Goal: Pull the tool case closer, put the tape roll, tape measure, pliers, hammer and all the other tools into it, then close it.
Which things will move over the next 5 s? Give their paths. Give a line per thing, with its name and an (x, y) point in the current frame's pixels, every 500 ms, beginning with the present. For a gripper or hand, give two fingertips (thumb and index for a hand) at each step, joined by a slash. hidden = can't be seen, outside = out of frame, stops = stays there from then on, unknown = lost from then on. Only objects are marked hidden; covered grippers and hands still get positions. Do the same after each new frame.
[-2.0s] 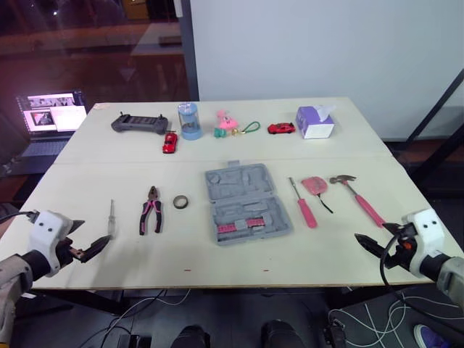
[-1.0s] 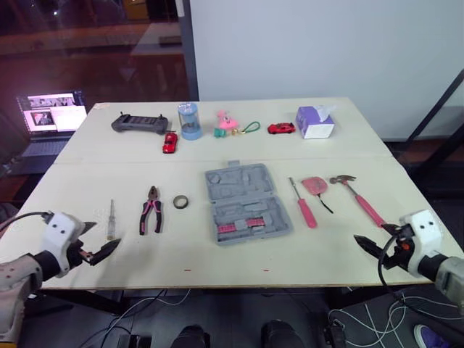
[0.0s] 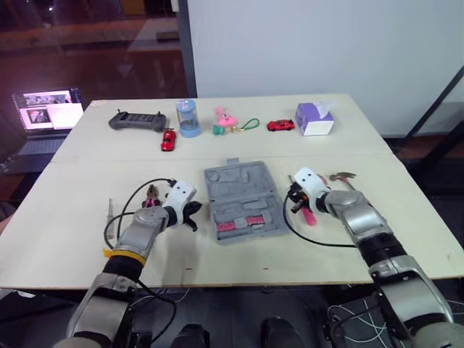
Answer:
grey tool case: (246, 201) (243, 200) (236, 210) (238, 236) (240, 253) stops
pink tape measure: (315, 182) (310, 181) (305, 181) (308, 183) (311, 186) stops
left gripper: (197, 202)/(202, 204) (207, 199)/(212, 200) (200, 206)/(205, 207) (200, 229)/(205, 231) (201, 244)/(206, 246) (197, 246)/(202, 248) (165, 248)/(173, 252) (66, 256)/(91, 263) (37, 251)/(67, 259) (80, 233)/(103, 244) (140, 213)/(153, 230)
right gripper: (289, 190)/(287, 194) (270, 187)/(268, 191) (267, 199)/(265, 203) (274, 225)/(272, 230) (276, 240)/(274, 245) (279, 241)/(276, 246) (308, 239)/(302, 245) (378, 233)/(356, 246) (400, 230)/(373, 245) (358, 222)/(335, 241) (295, 209)/(278, 234)

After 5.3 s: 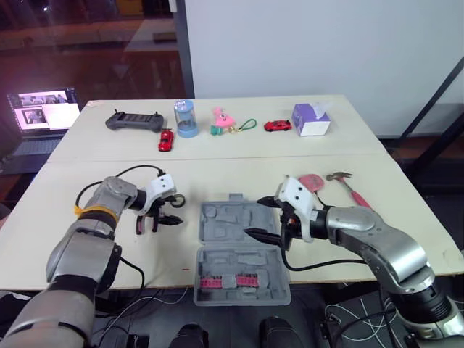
black tape roll: (178, 201) (177, 201) (176, 201) (193, 196) (206, 203) (208, 210) stops
left gripper: (176, 200)/(183, 221) (178, 199)/(183, 214) (180, 198)/(182, 206) (194, 194)/(197, 202) (207, 202)/(210, 210) (213, 207)/(213, 217) (211, 200)/(213, 212) (209, 195)/(212, 206) (210, 199)/(212, 206) (212, 205)/(214, 213) (208, 198)/(210, 205)
right gripper: (257, 201)/(244, 231) (261, 200)/(246, 228) (266, 199)/(249, 225) (260, 196)/(243, 223) (261, 196)/(243, 222) (262, 197)/(244, 222) (263, 197)/(244, 222) (263, 197)/(244, 222) (262, 198)/(243, 222) (263, 199)/(244, 223) (272, 196)/(253, 220)

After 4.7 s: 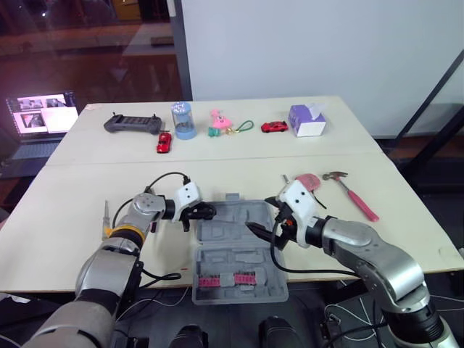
pink tape measure: (308, 182) (307, 182) (311, 183) (311, 184) (312, 184) (313, 184) (312, 183) (312, 183) (318, 194) (327, 223) (335, 253)
left gripper: (213, 208)/(214, 215) (205, 191)/(207, 198) (89, 223)/(97, 234) (33, 251)/(56, 270) (93, 238)/(113, 259) (173, 229)/(188, 257) (199, 212)/(217, 241) (197, 211)/(216, 240) (199, 210)/(217, 239) (203, 213)/(219, 244) (207, 216)/(222, 249)
right gripper: (264, 199)/(245, 223) (277, 195)/(258, 217) (345, 206)/(321, 223) (375, 221)/(349, 237) (362, 222)/(334, 233) (329, 196)/(312, 208) (313, 184)/(302, 197) (310, 181)/(305, 199) (325, 196)/(318, 212) (332, 228)/(323, 242) (339, 260)/(329, 272)
human hand: outside outside outside outside outside outside (1, 223)/(24, 228) (2, 210)/(46, 244) outside outside outside

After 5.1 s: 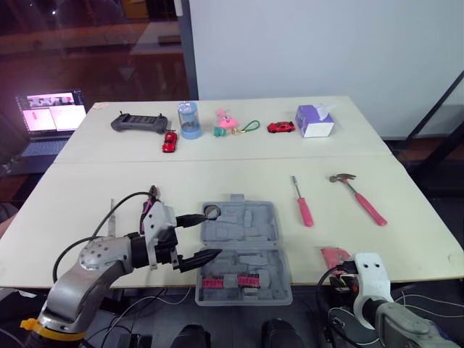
pink tape measure: (336, 259) (337, 259) (338, 259) (336, 259) (333, 259) (318, 249) (295, 232) (272, 215) (262, 210) (256, 209) (255, 208)
left gripper: (208, 217)/(223, 250) (201, 231)/(213, 267) (195, 245)/(204, 284) (194, 247)/(203, 286) (194, 246)/(203, 284) (192, 241)/(203, 277) (188, 235)/(202, 267) (185, 229)/(201, 258) (184, 227)/(201, 255) (185, 225)/(201, 254) (182, 219)/(198, 246)
right gripper: (341, 267)/(331, 278) (338, 254)/(335, 275) (336, 241)/(338, 272) (333, 241)/(337, 272) (330, 244)/(334, 272) (315, 236)/(319, 261) (294, 221)/(295, 243) (272, 206)/(272, 224) (263, 201)/(262, 220) (257, 199)/(257, 220) (256, 196)/(254, 214)

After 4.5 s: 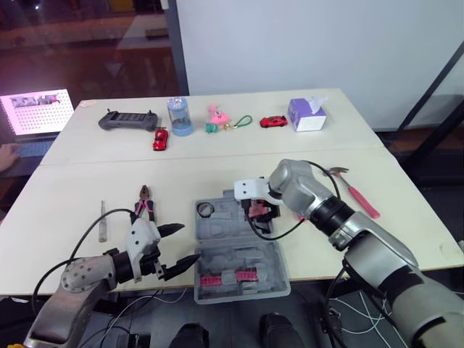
left gripper: (185, 225)/(201, 254) (182, 219)/(198, 246) (178, 212)/(196, 237) (179, 209)/(197, 233) (178, 210)/(196, 234) (170, 212)/(188, 236) (98, 231)/(120, 252) (42, 248)/(68, 266) (72, 241)/(99, 249) (122, 224)/(146, 224) (141, 210)/(160, 211)
right gripper: (257, 199)/(257, 220) (256, 196)/(254, 214) (256, 193)/(251, 208) (257, 198)/(251, 210) (260, 203)/(253, 214) (265, 199)/(257, 210) (329, 205)/(312, 220) (381, 217)/(356, 234) (341, 211)/(321, 233) (286, 202)/(274, 230) (278, 201)/(266, 230)
human hand: (6, 145)/(20, 145) (7, 145)/(20, 145) (8, 144)/(21, 144) (13, 145)/(28, 145) (31, 148)/(47, 148) (47, 150)/(61, 147) (30, 149)/(45, 148) (10, 150)/(25, 152) (11, 149)/(27, 150) (17, 147)/(35, 148) (17, 147)/(36, 149)

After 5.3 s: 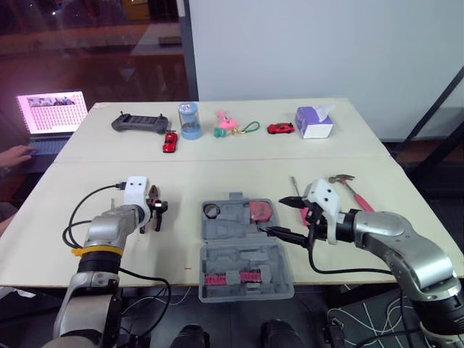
black tape roll: (212, 211) (210, 211) (210, 210) (206, 209) (202, 209) hidden hidden hidden hidden hidden (204, 210)
pink and black pliers: (152, 210) (151, 214) (150, 213) (180, 221) (188, 220) (188, 220) (190, 218) (190, 217) (190, 218) (209, 216) (232, 213)
left gripper: (145, 205)/(162, 206) (148, 207)/(163, 211) (154, 203)/(164, 216) (187, 211)/(190, 229) (196, 210)/(198, 228) (197, 209)/(199, 227) (199, 207)/(201, 225) (199, 207)/(201, 225) (200, 204)/(203, 231) (184, 208)/(190, 236) (163, 215)/(173, 242)
right gripper: (278, 201)/(265, 229) (281, 200)/(268, 228) (265, 196)/(258, 231) (202, 210)/(206, 234) (207, 210)/(212, 234) (211, 215)/(213, 224) (208, 212)/(212, 233) (206, 214)/(210, 236) (205, 216)/(208, 227) (224, 213)/(226, 221) (247, 208)/(249, 216)
human hand: (18, 146)/(37, 149) (15, 146)/(32, 148) (14, 144)/(32, 146) (7, 144)/(22, 147) (1, 149)/(9, 149) (2, 146)/(14, 145) (2, 146)/(14, 144) (2, 146)/(14, 144) (2, 146)/(12, 145) (3, 146)/(14, 145) (4, 146)/(18, 145)

